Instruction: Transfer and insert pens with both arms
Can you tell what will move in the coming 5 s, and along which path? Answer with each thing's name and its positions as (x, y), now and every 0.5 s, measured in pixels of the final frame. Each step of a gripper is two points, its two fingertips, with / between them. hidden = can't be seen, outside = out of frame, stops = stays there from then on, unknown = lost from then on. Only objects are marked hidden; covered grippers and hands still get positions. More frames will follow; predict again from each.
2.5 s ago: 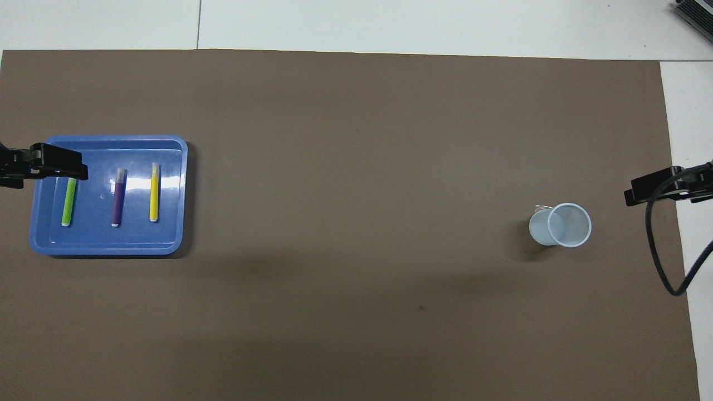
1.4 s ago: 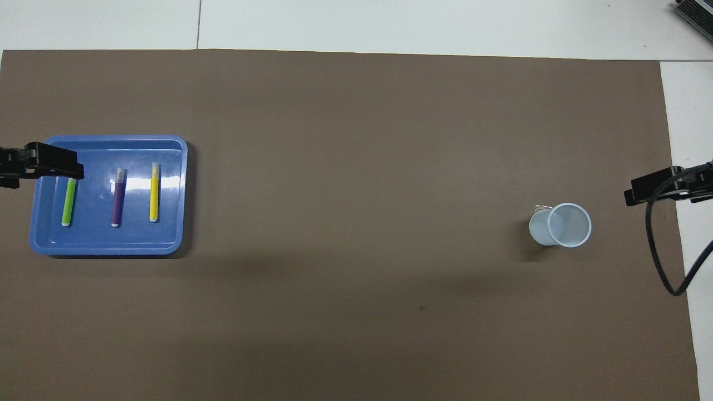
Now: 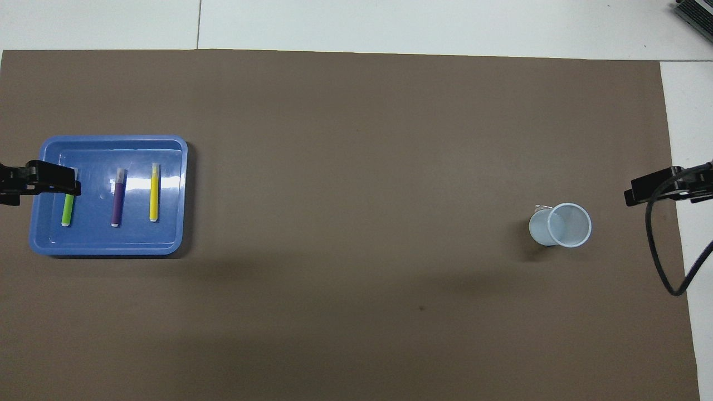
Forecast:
robot's left gripper: (75, 188)/(16, 198) (98, 196)/(45, 201) (123, 187)/(76, 191) (139, 185)/(96, 186) (153, 178)/(112, 179) (162, 178)/(124, 180) (165, 182)/(134, 182) (154, 181)/(146, 181) (154, 182)/(147, 182) (154, 180)/(147, 181) (156, 172)/(149, 175)
robot's right gripper: (691, 195)/(631, 198) (691, 195)/(631, 198) (691, 195)/(631, 198) (691, 195)/(631, 198) (691, 195)/(631, 198) (691, 195)/(631, 198) (692, 195)/(631, 198) (689, 195)/(629, 198) (680, 195)/(620, 199) (658, 199)/(603, 202) (632, 195)/(581, 188)

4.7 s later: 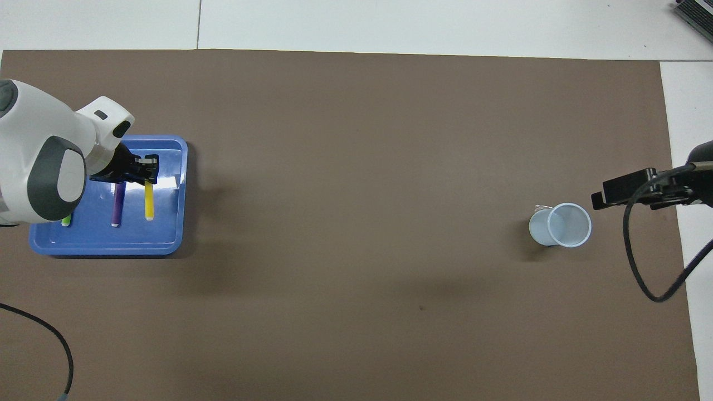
yellow pen: (148, 187) (166, 179) (199, 176) (236, 182) (258, 203) (268, 214) stops
robot's left gripper: (153, 178)/(145, 180) (166, 166)/(159, 171) (201, 166)/(196, 174) (230, 175)/(228, 184) (249, 198)/(247, 208) (261, 213)/(260, 223) stops
robot's right gripper: (650, 202)/(595, 202) (616, 192)/(568, 181) (568, 188)/(526, 167) (501, 184)/(463, 148) (422, 202)/(380, 166) (353, 226)/(310, 196) (315, 233)/(272, 204) (304, 217)/(278, 198) (304, 216)/(278, 198) (296, 219)/(275, 203) (289, 214)/(281, 208)

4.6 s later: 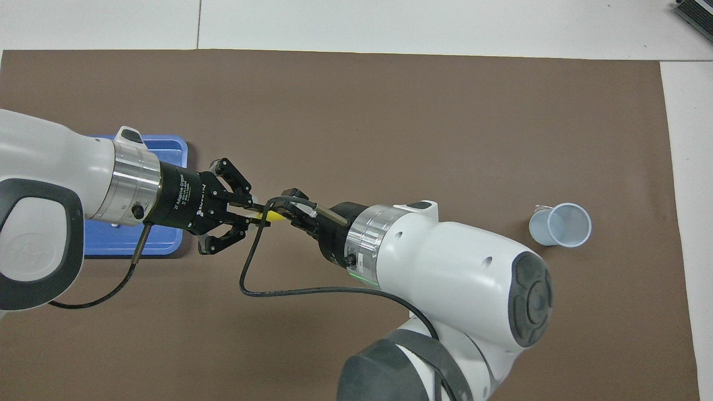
yellow pen: (270, 216) (270, 216) (284, 210) (298, 203) (405, 206) (513, 214) (571, 220) (569, 224) (560, 225) stops
robot's left gripper: (266, 211)/(265, 221) (266, 211)/(265, 221) (268, 209)/(266, 221) (270, 201)/(267, 232) (259, 206)/(252, 236) (206, 224)/(190, 239) (117, 217)/(97, 222) (79, 211)/(58, 211) (84, 194)/(63, 193) (102, 182)/(80, 182) (113, 178)/(92, 178)
robot's right gripper: (294, 218)/(276, 204) (289, 214)/(281, 208) (290, 212)/(282, 206) (311, 201)/(303, 195) (413, 194)/(404, 192) (540, 200)/(532, 203) (583, 199)/(575, 203) (574, 209)/(566, 214) (582, 203)/(558, 218) (549, 199)/(523, 206) (487, 203)/(450, 192)

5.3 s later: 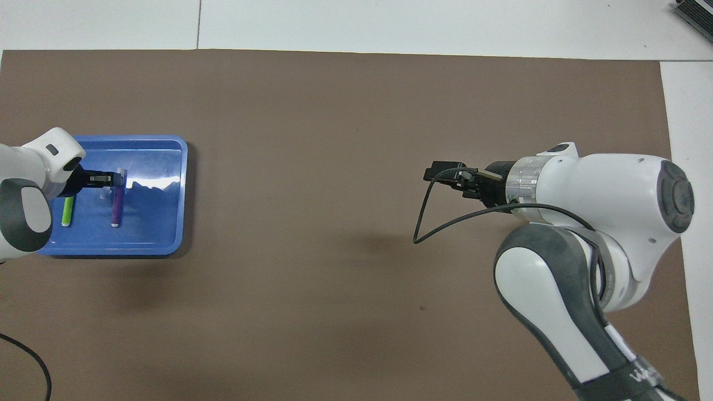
purple pen: (118, 197) (118, 197) (117, 198) (115, 199) (115, 197) (136, 195) (177, 180) (208, 178) (222, 179) (225, 190) (224, 194)
robot's left gripper: (118, 180)/(98, 180) (124, 180)/(104, 180) (117, 179)/(111, 179) (119, 184)/(112, 185) (118, 181)/(111, 183) (136, 181)/(130, 185) (179, 173)/(175, 181) (211, 173)/(208, 181) (222, 174)/(220, 183) (225, 184)/(223, 194) (228, 189)/(226, 198)
robot's right gripper: (463, 191)/(427, 175) (453, 189)/(421, 167) (433, 190)/(404, 162) (430, 183)/(403, 151) (402, 195)/(374, 164) (389, 206)/(358, 174) (384, 210)/(354, 177) (340, 235)/(304, 206) (293, 244)/(251, 222) (281, 229)/(237, 203) (279, 210)/(245, 185)

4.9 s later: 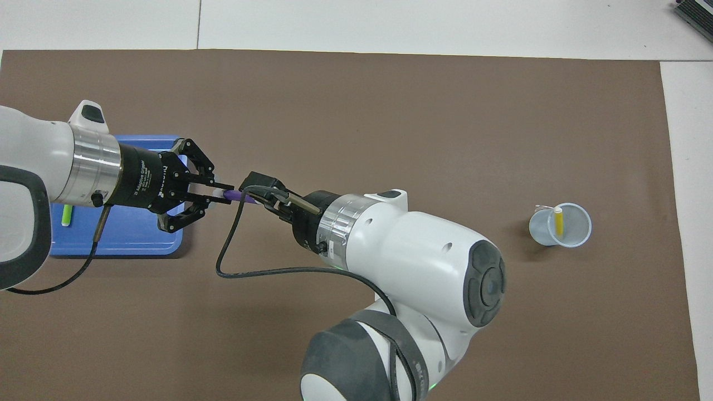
purple pen: (224, 194) (226, 195) (223, 194) (226, 195) (227, 195) (228, 195) (235, 193) (278, 184) (342, 183) (451, 197) (561, 218)
robot's left gripper: (228, 188)/(226, 198) (229, 189)/(227, 199) (225, 187)/(223, 197) (228, 188)/(226, 198) (228, 187)/(226, 197) (229, 189)/(227, 199) (232, 187)/(230, 197) (224, 164)/(214, 215) (212, 164)/(194, 215) (155, 186)/(122, 221) (95, 206)/(51, 222)
robot's right gripper: (283, 212)/(245, 185) (269, 211)/(238, 190) (264, 212)/(237, 194) (257, 212)/(237, 199) (258, 210)/(240, 197) (252, 206)/(242, 199) (254, 203)/(245, 197) (280, 187)/(273, 181) (341, 183)/(334, 178) (464, 194)/(456, 193) (576, 215)/(567, 217)

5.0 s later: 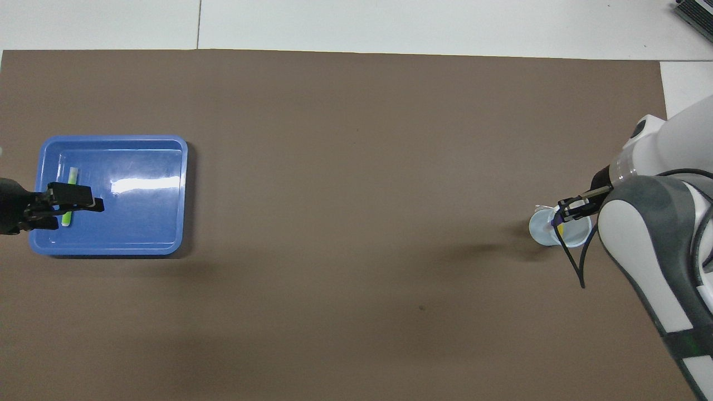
robot's left gripper: (97, 205)/(54, 222) (82, 201)/(38, 209) (84, 193)/(41, 195) (86, 193)/(45, 188) (85, 192)/(46, 184) (89, 193)/(54, 186) (79, 194)/(46, 188) (75, 190)/(55, 187) (68, 187)/(61, 186) (76, 189)/(68, 188) (96, 182)/(88, 184)
robot's right gripper: (574, 214)/(565, 217) (582, 218)/(574, 221) (577, 219)/(561, 225) (563, 219)/(540, 226) (501, 233)/(476, 233) (467, 230)/(430, 224) (457, 217)/(420, 208) (460, 209)/(424, 196) (444, 198)/(413, 173) (420, 202)/(389, 174) (392, 208)/(362, 177)

